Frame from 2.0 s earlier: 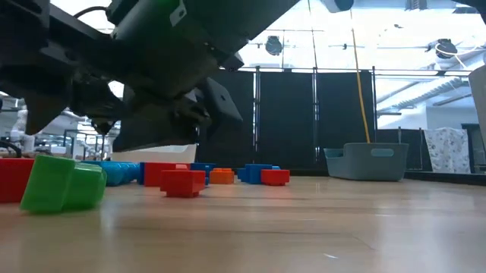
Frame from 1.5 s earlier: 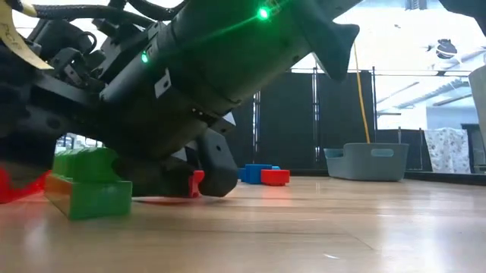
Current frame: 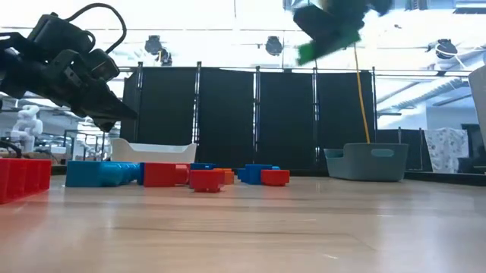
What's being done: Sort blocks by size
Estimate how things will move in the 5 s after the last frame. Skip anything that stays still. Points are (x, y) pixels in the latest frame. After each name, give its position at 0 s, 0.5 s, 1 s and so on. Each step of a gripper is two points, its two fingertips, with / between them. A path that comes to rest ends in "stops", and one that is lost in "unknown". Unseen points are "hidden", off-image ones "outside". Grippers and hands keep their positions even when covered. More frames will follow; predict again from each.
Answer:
green block: (328, 47) (389, 101) (374, 124) hidden hidden hidden hidden hidden hidden hidden hidden
long red block: (18, 180) (18, 180) (18, 180) (18, 180) (18, 180) (18, 180) (18, 180) (18, 180) (86, 179) (80, 182) (80, 182)
robot's left gripper: (137, 116)/(136, 115) (137, 116)/(137, 116) (138, 117)/(138, 117) (138, 117)/(138, 117) (138, 118)/(138, 117) (138, 118)/(138, 118) (138, 119)/(137, 118) (137, 119)/(137, 118) (135, 122)/(135, 122) (132, 128)/(131, 127) (129, 127)/(129, 126)
robot's right gripper: (323, 51)/(331, 48) (376, 101)/(386, 103) (365, 124)/(375, 125) (354, 124)/(378, 129) (278, 49)/(288, 68) (153, 87)/(181, 108) (16, 109)/(74, 126) (14, 144)/(77, 149) (104, 161)/(146, 159) (82, 70)/(130, 80) (30, 83)/(87, 109)

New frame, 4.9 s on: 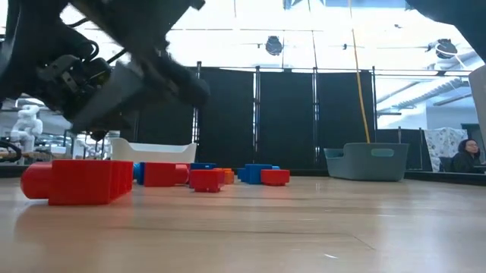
long red block: (80, 182) (80, 182) (80, 182) (79, 182) (71, 182) (56, 183) (96, 174) (179, 161) (205, 168) (208, 172) (211, 176)
robot's right gripper: (14, 91)/(77, 117) (50, 113)/(106, 140) (89, 122)/(134, 146) (94, 134)/(136, 151) (89, 145)/(124, 159) (91, 166)/(93, 167) (93, 146)/(93, 146) (180, 94)/(180, 94) (238, 109)/(238, 109) (190, 88)/(197, 94) (187, 170)/(217, 162)

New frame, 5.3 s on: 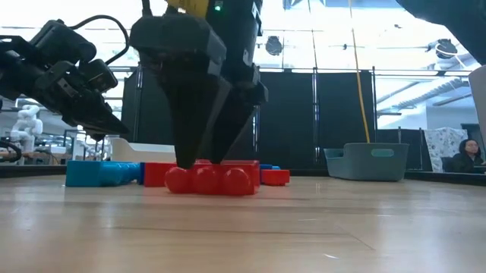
long red block: (213, 178) (213, 179) (214, 179) (215, 180) (250, 117) (285, 72) (323, 100) (360, 128) (371, 141) (375, 149) (377, 155)
robot's right gripper: (184, 164)/(215, 160) (202, 152)/(221, 145) (181, 158)/(203, 151) (191, 195)/(206, 184) (187, 147)/(203, 145) (263, 63)/(268, 62) (338, 71)/(351, 67) (349, 124)/(365, 121) (357, 133)/(382, 128) (323, 119)/(344, 122) (256, 93)/(268, 101)

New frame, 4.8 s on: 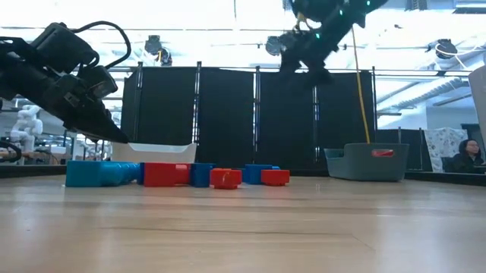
small red block: (275, 177) (275, 177) (423, 183) (484, 185) (484, 185) (484, 185) (480, 186) stops
blue block: (260, 174) (260, 174) (277, 175) (284, 175) (301, 175) hidden hidden hidden hidden hidden hidden
robot's left gripper: (128, 140)/(127, 139) (127, 141)/(127, 140) (124, 144)/(124, 143) stops
robot's right gripper: (272, 80)/(287, 90) (239, 142)/(249, 142) (254, 178)/(261, 171) (275, 182)/(281, 176) (286, 184)/(290, 179) (287, 179)/(287, 179) (332, 107)/(332, 107) (461, 92)/(461, 92) outside outside outside

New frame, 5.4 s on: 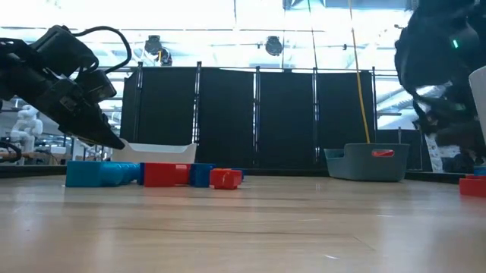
small red block: (477, 186) (456, 186) (456, 186) (456, 186) (456, 186) (456, 186) (456, 186) (447, 183) (425, 174) (403, 166) (293, 137)
blue block: (481, 171) (422, 70) hidden hidden hidden hidden hidden hidden hidden hidden hidden
robot's right gripper: outside (428, 65)/(436, 75) outside outside (446, 82)/(452, 79) (441, 142)/(444, 135) (431, 149)/(443, 156) (437, 172)/(450, 175) (458, 200)/(467, 198) (391, 166)/(398, 167) (249, 93)/(256, 97)

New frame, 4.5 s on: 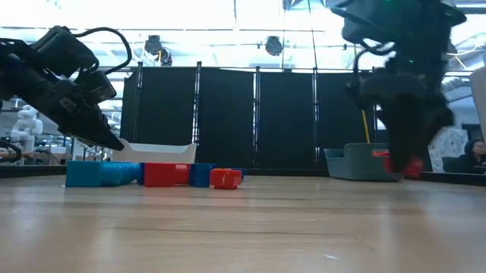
small red block: (403, 166) (293, 137) (183, 108) (176, 146) hidden hidden hidden hidden hidden hidden hidden
long light blue block: (102, 174) (102, 174) (102, 174) (102, 174) (102, 174) (104, 175) (111, 176) (130, 178) (132, 179) (133, 180) (136, 180)
robot's left gripper: (122, 147)/(122, 146) (122, 147)/(122, 146) (121, 148)/(121, 147) (120, 149)/(120, 148) (118, 159)/(118, 159) (107, 181)/(107, 181) (118, 172)/(118, 172) (134, 176)/(134, 176) (133, 184)/(133, 184) stops
robot's right gripper: (391, 166)/(398, 167) (249, 93)/(256, 97) (174, 100)/(181, 103) (166, 115)/(181, 122) (169, 81)/(184, 89) (178, 15)/(191, 29) outside (171, 32)/(195, 50) (141, 148)/(173, 155) (124, 154)/(158, 161) (143, 170)/(171, 174)

